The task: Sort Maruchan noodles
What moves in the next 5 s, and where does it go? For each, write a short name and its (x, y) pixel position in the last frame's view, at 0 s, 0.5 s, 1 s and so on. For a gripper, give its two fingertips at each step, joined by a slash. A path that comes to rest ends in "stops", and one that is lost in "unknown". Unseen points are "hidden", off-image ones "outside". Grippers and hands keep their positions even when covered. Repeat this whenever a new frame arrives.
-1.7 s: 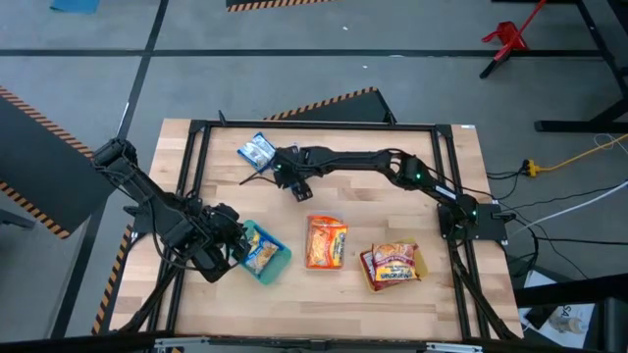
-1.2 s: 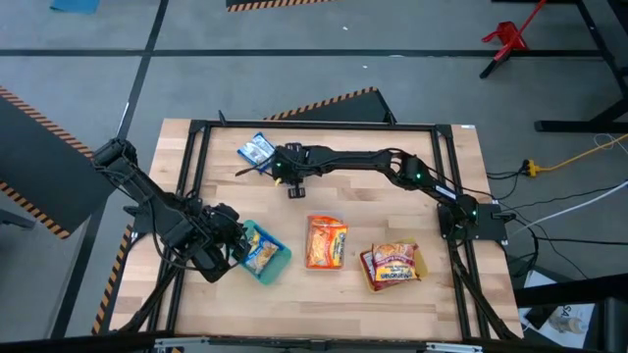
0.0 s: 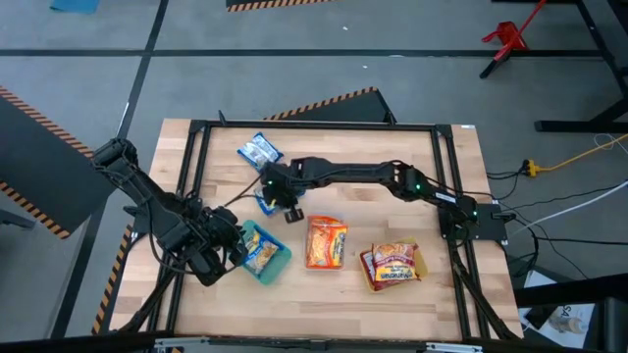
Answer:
blue noodle packet with yellow front: (277, 195) (277, 193) (278, 192) (282, 184) (277, 180) (268, 183) (273, 201) (272, 207) stops
robot's left gripper: (244, 229)/(247, 232) (244, 227)/(247, 230) (244, 227)/(247, 230) (244, 227)/(247, 230) (244, 227)/(247, 230) (234, 214)/(235, 216) (219, 183)/(220, 184) stops
robot's right gripper: (277, 202)/(276, 198) (276, 220)/(266, 201) (275, 213)/(269, 196) (275, 198)/(275, 197) (268, 188)/(268, 188) (258, 182)/(258, 182) (255, 208)/(255, 208) (277, 204)/(275, 193) (293, 213)/(289, 192) (291, 218)/(286, 198) (290, 209)/(289, 203)

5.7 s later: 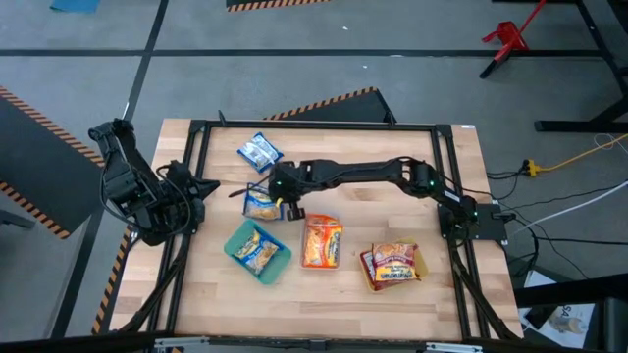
blue noodle packet with yellow front: (264, 202) (265, 202) (266, 201) (268, 223) (274, 239) (275, 244) (273, 249) (271, 255) stops
robot's right gripper: (281, 196)/(281, 196) (272, 186)/(272, 186) (266, 192)/(266, 192) (259, 204)/(259, 203) (258, 222)/(258, 222) (276, 229)/(278, 212) (274, 241)/(278, 221) (273, 245)/(279, 227) (271, 250)/(277, 233) (272, 247)/(275, 239) (272, 249)/(272, 244)

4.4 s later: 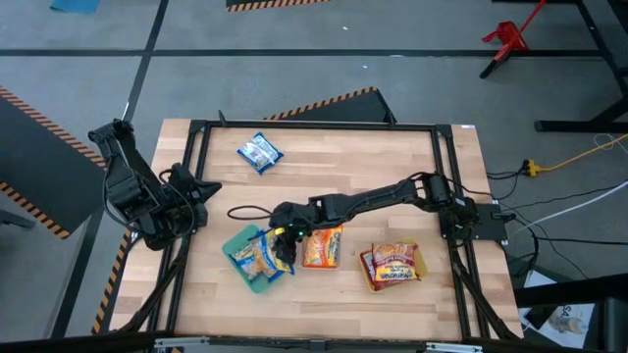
blue noodle packet with yellow front: (272, 255) (269, 256) (267, 257) (267, 258) (266, 260) (266, 261) (267, 263) (266, 264) (262, 266) stops
robot's right gripper: (272, 248)/(276, 238) (273, 248)/(274, 243) (272, 259)/(271, 255) (266, 254)/(265, 250) (263, 251)/(262, 248) (265, 252)/(264, 249) (266, 254)/(264, 251) (265, 255)/(263, 252) (260, 254)/(259, 251) (259, 260)/(257, 257) (257, 258)/(256, 255)

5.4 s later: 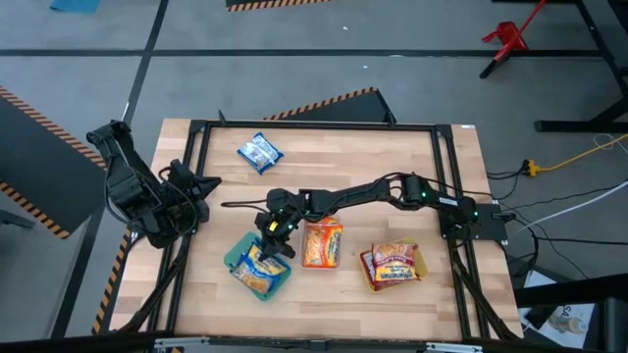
robot's left gripper: (221, 179)/(222, 180) (221, 179)/(222, 180) (221, 179)/(222, 180) (221, 179)/(222, 180) (221, 179)/(222, 180) (221, 179)/(222, 180) (221, 179)/(222, 180) (221, 179)/(222, 180) (221, 176)/(222, 177) (218, 165)/(219, 165) (246, 146)/(246, 146)
robot's right gripper: (258, 260)/(257, 258) (261, 260)/(259, 256) (260, 251)/(257, 242) (258, 266)/(253, 257) (253, 265)/(248, 256) (255, 260)/(252, 251) (247, 244)/(243, 235) (261, 172)/(263, 161) (279, 158)/(283, 140) (279, 153)/(284, 135) (294, 113)/(301, 93)

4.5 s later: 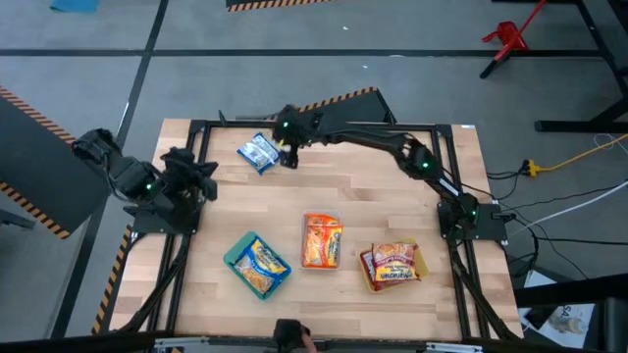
blue and white noodle packet: (260, 153) (260, 153) (260, 153) (261, 154) (277, 167) (293, 177) stops
robot's left gripper: (218, 165)/(219, 165) (246, 146)/(246, 146) (241, 125)/(241, 125) (247, 141)/(247, 141) (269, 160)/(269, 160) (283, 169)/(283, 169) (290, 171)/(290, 171) (291, 172)/(291, 172) (292, 171)/(292, 171) (293, 171)/(293, 171) (285, 167)/(285, 167)
robot's right gripper: (279, 153)/(284, 135) (294, 113)/(301, 93) (313, 110)/(321, 89) (318, 116)/(325, 94) (323, 135)/(327, 115) (321, 181)/(323, 163) (315, 181)/(318, 163) (313, 187)/(317, 171) (313, 191)/(316, 175) (313, 189)/(314, 182) (314, 186)/(314, 186)

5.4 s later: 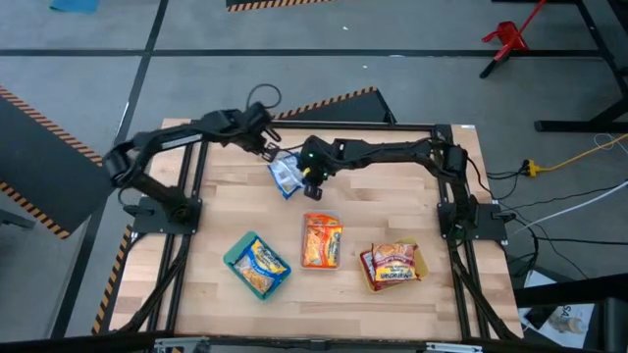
blue and white noodle packet: (289, 175) (261, 215) (253, 256) (256, 262) (257, 267) stops
robot's left gripper: (265, 148)/(265, 148) (236, 137)/(236, 137) (219, 131)/(219, 131) (218, 130)/(218, 130) (218, 130)/(218, 130) (217, 130)/(217, 130) (219, 131)/(219, 131) (245, 131)/(245, 131) (248, 155)/(248, 155) (250, 182)/(250, 182) (248, 188)/(248, 188)
robot's right gripper: (305, 180)/(305, 180) (282, 214)/(282, 214) (277, 258)/(277, 258) (275, 266)/(275, 266) (275, 270)/(275, 265) (273, 267)/(270, 256) (290, 232)/(286, 219) (361, 160)/(358, 147) (383, 165)/(380, 155) (386, 178)/(383, 169) (433, 191)/(423, 181)

